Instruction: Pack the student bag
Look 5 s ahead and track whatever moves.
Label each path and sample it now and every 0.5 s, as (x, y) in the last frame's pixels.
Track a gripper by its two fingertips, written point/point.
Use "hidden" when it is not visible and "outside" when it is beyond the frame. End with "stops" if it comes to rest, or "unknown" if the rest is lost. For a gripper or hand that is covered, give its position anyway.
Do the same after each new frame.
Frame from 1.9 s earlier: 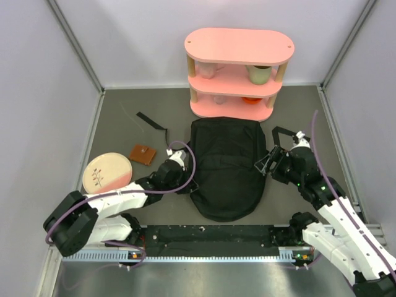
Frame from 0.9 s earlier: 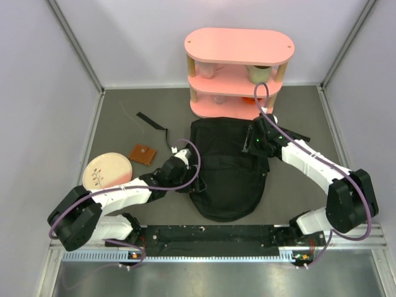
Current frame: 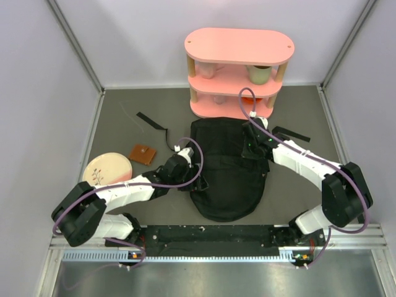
brown leather wallet: (142, 154) (142, 154) (142, 154) (142, 154) (142, 154) (143, 154) (143, 154) (144, 152) (146, 147) (149, 146) (150, 147)
robot's left gripper: (195, 186)/(208, 186) (198, 186)/(205, 186) (199, 186)/(205, 186) (193, 182)/(206, 181) (159, 173)/(177, 167) (144, 168)/(161, 157) (141, 170)/(154, 157) (142, 161)/(153, 148) (148, 155)/(151, 151) (150, 152)/(150, 152) (148, 162)/(155, 155)
robot's right gripper: (243, 155)/(245, 155) (238, 153)/(238, 153) (203, 154)/(203, 154) (193, 155)/(199, 156) (193, 141)/(208, 141) (178, 144)/(192, 143) (164, 142)/(175, 142) (160, 143)/(171, 143) (164, 150)/(175, 151) (167, 151)/(178, 151) (163, 141)/(174, 141)

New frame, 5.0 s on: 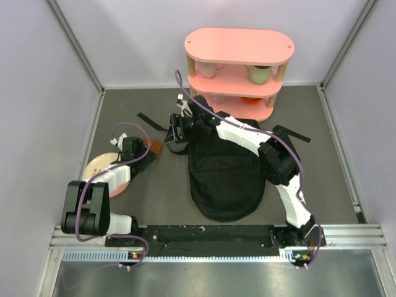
brown leather wallet: (150, 147) (151, 147) (151, 148) (153, 149) (155, 149) (173, 152) (199, 155) (209, 166) (214, 178) (220, 191) (222, 194)
robot's left gripper: (148, 162)/(155, 155) (145, 160)/(153, 151) (149, 157)/(156, 148) (150, 155)/(155, 147) (151, 155)/(155, 150) (153, 158)/(160, 150) (157, 162)/(166, 155) (194, 180)/(204, 178) (207, 178)/(218, 177) (212, 183)/(221, 183) (214, 186)/(218, 185)
robot's right gripper: (164, 143)/(175, 143) (155, 138)/(164, 138) (153, 144)/(161, 144) (160, 145)/(161, 145) (161, 144)/(161, 144) (176, 153)/(176, 153) (201, 149)/(202, 149) (233, 194)/(236, 195) (230, 190)/(240, 194) (225, 194)/(233, 200) (225, 194)/(228, 197)

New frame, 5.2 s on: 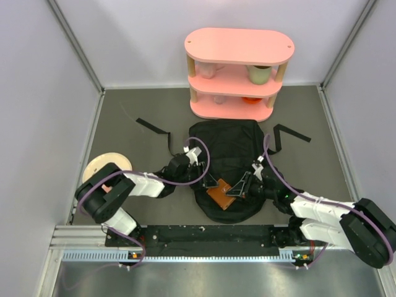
brown leather wallet: (222, 194) (225, 191) (247, 179) (262, 171) (264, 171) (266, 171) (258, 173) (237, 173) (227, 172) (230, 169) (233, 164)
robot's left gripper: (215, 186)/(219, 185) (211, 178)/(220, 176) (214, 130)/(228, 132) (210, 146)/(222, 152) (214, 156)/(224, 165) (219, 161)/(224, 165) (221, 160)/(221, 160) (219, 153)/(219, 153) stops
robot's right gripper: (225, 193)/(227, 195) (229, 192)/(229, 193) (249, 181)/(250, 181) (269, 172)/(269, 172) (269, 173)/(270, 173) (268, 174)/(269, 174) (262, 173)/(263, 173) (240, 175)/(241, 175) (231, 176)/(231, 177) (235, 168)/(235, 169) (234, 162)/(234, 163)

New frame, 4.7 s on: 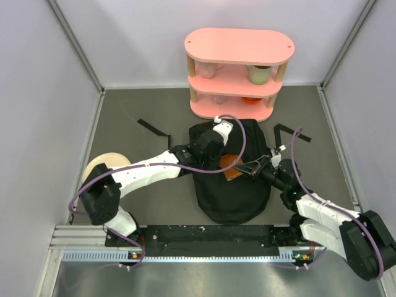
brown leather wallet: (231, 166) (234, 162) (236, 160) (232, 159) (227, 158) (222, 154) (220, 153) (220, 153) (220, 152) (220, 152) hidden
robot's left gripper: (220, 154)/(220, 154) (220, 154)/(220, 154) (222, 155)/(222, 155) (221, 155)/(221, 155) (219, 155)/(219, 155) (217, 155)/(217, 155) (218, 154)/(218, 154) (218, 155)/(218, 155) (217, 154)/(217, 154) (214, 155)/(219, 157) (183, 161)/(203, 162)
robot's right gripper: (235, 166)/(235, 166) (235, 161)/(235, 161) (240, 159)/(240, 160) (233, 154)/(233, 154) (229, 156)/(229, 157) (220, 149)/(220, 149) (217, 148)/(220, 152) (220, 153)/(220, 153) (215, 149)/(218, 152) (240, 150)/(249, 154) (257, 162)/(274, 167)

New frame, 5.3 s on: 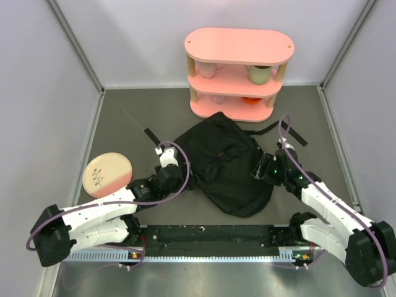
black backpack: (225, 165) (225, 165) (225, 165) (225, 165) (225, 165) (225, 165) (225, 165) (225, 165) (224, 164) (218, 163) (216, 162)
robot's left gripper: (178, 181)/(197, 178) (180, 174)/(195, 166) (178, 167)/(190, 158) (181, 166)/(189, 157) (184, 163)/(188, 157) (185, 162)/(188, 158) (187, 161)/(189, 159) (187, 164)/(192, 158) (202, 166)/(202, 166) (186, 164)/(186, 164) (186, 171)/(191, 165)
robot's right gripper: (253, 173)/(265, 177) (242, 199)/(244, 200) (224, 157)/(231, 155) (201, 163)/(206, 156) (195, 168)/(199, 160) (197, 170)/(201, 163) (200, 166)/(200, 165) (204, 157)/(205, 156) (207, 158)/(207, 158) (232, 143)/(232, 143) (224, 145)/(230, 144)

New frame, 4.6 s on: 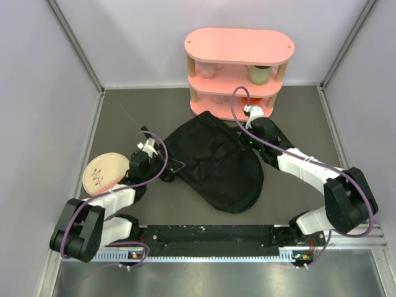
black backpack: (216, 162) (216, 162) (214, 167) (207, 173) (205, 173) (205, 172) stops
robot's left gripper: (184, 165)/(184, 165) (190, 173)/(195, 167) (196, 177)/(196, 177) (182, 178)/(182, 178) (179, 173)/(179, 173) stops
robot's right gripper: (238, 138)/(238, 138) (228, 147)/(236, 147) (227, 158)/(227, 158) (227, 173)/(232, 173) (197, 163)/(202, 162) (194, 158)/(200, 156) (182, 160)/(190, 157) (191, 155)/(191, 155) (213, 150)/(213, 150) (223, 146)/(231, 145) (193, 154)/(202, 152)

